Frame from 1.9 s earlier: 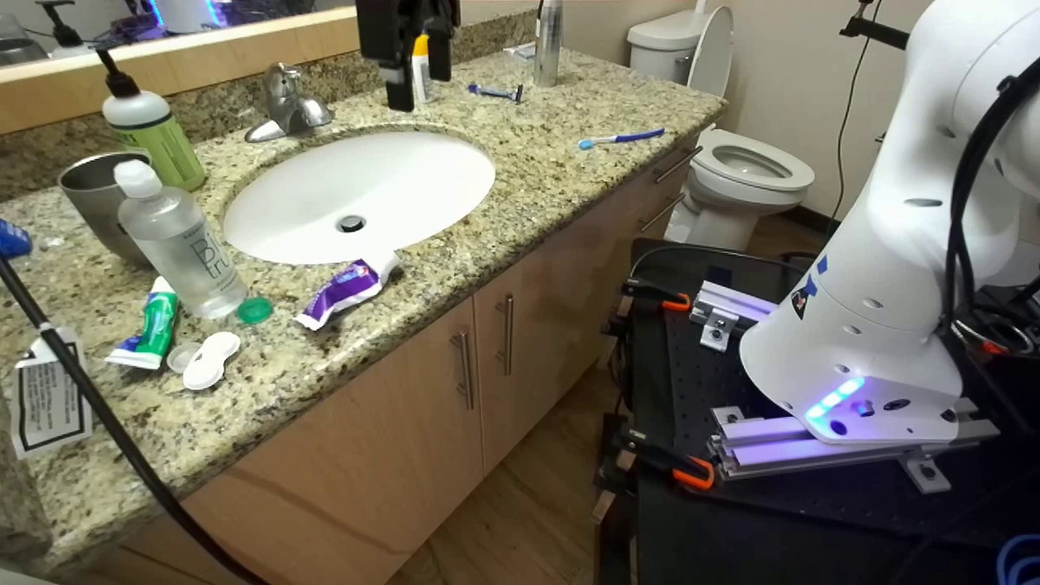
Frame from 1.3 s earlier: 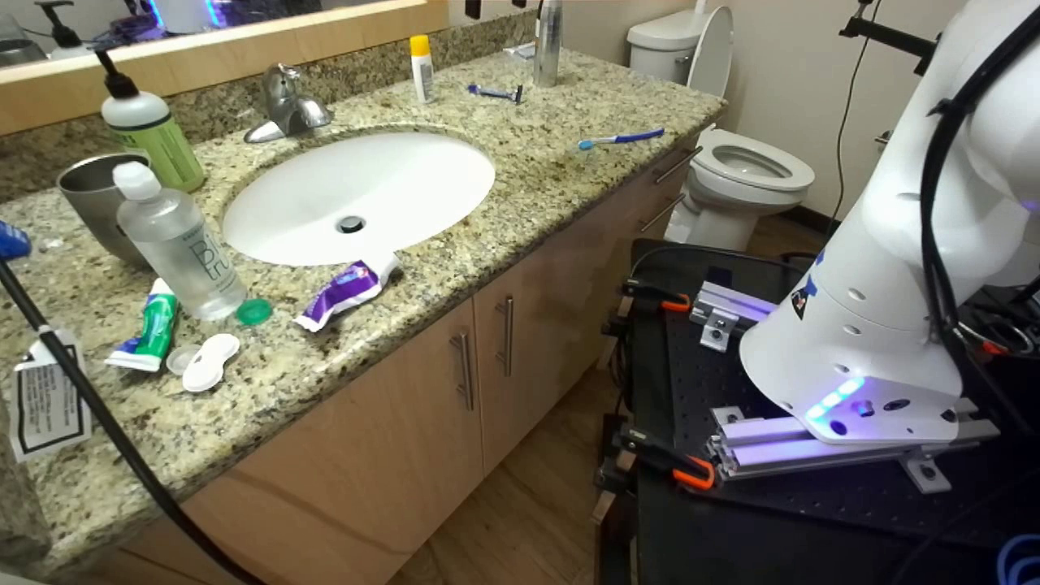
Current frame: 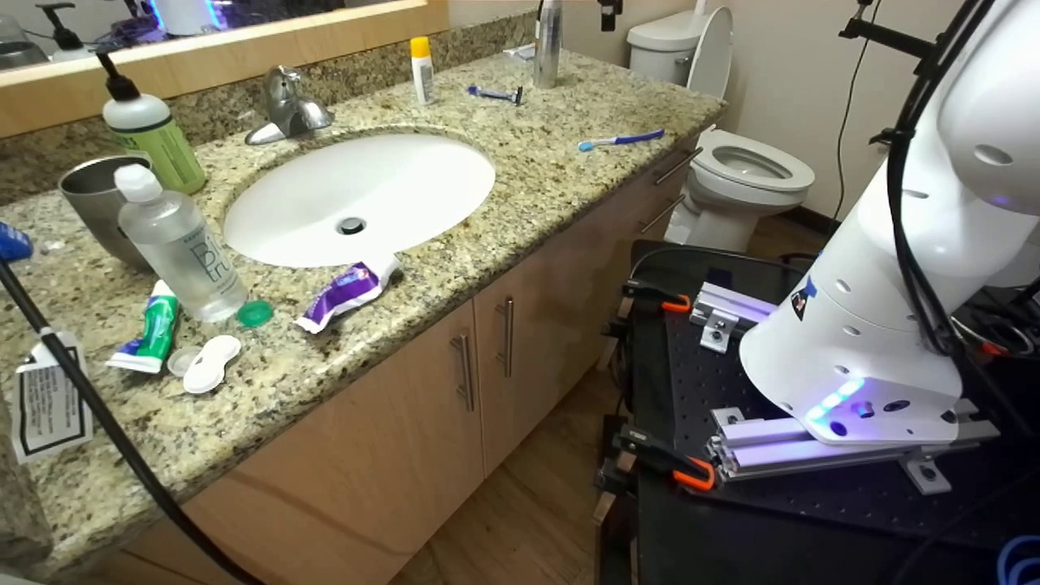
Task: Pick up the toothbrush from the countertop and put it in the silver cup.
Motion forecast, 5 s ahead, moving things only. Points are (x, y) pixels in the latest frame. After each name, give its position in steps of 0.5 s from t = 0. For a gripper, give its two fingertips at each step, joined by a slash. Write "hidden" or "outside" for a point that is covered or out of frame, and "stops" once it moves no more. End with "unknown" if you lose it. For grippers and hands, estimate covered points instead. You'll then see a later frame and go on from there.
gripper: (615, 12)/(609, 29) (621, 28)/(621, 43) (651, 94)/(674, 105) (657, 120)/(683, 134) (588, 118)/(605, 140) (597, 123)/(610, 145) (597, 128)/(609, 150) (597, 133)/(607, 153) (595, 136)/(599, 145) (596, 140)/(597, 141) (588, 118)/(589, 119)

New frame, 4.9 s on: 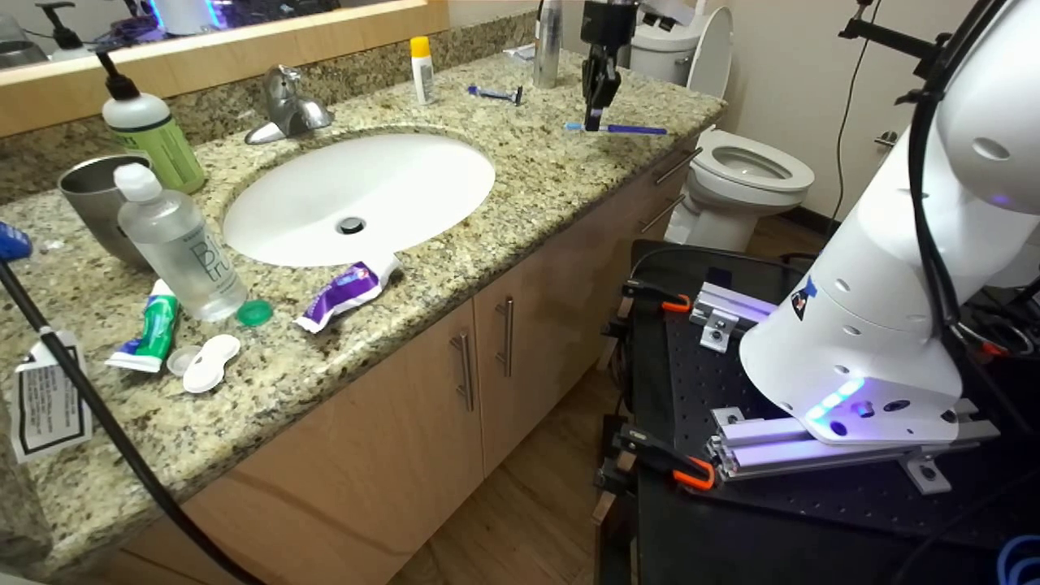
blue toothbrush: (616, 128) (611, 73) (607, 19) (489, 0) hidden hidden hidden (66, 0) (54, 11) (74, 30) (86, 54)
gripper: (591, 128)/(592, 129) (585, 11)/(587, 11) outside outside outside outside outside outside outside outside outside

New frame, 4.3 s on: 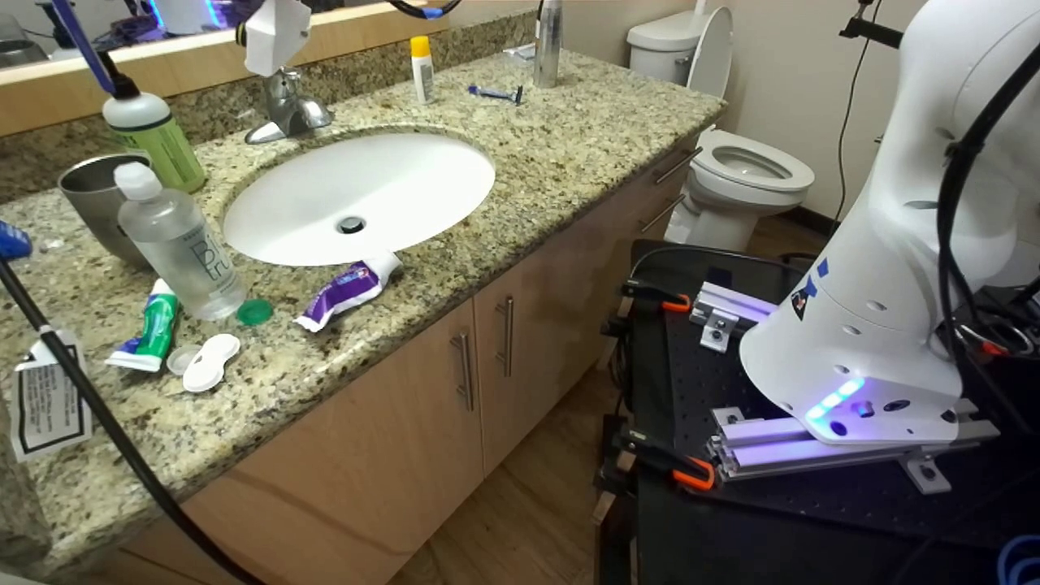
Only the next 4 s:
blue toothbrush: (68, 19) (80, 43) (74, 56) (34, 53) (48, 72) (63, 87) (71, 96) (76, 105) (72, 161)
gripper: outside outside outside outside outside (34, 19)/(29, 20) (58, 35)/(53, 36) (51, 43)/(44, 44) (73, 37)/(29, 43)

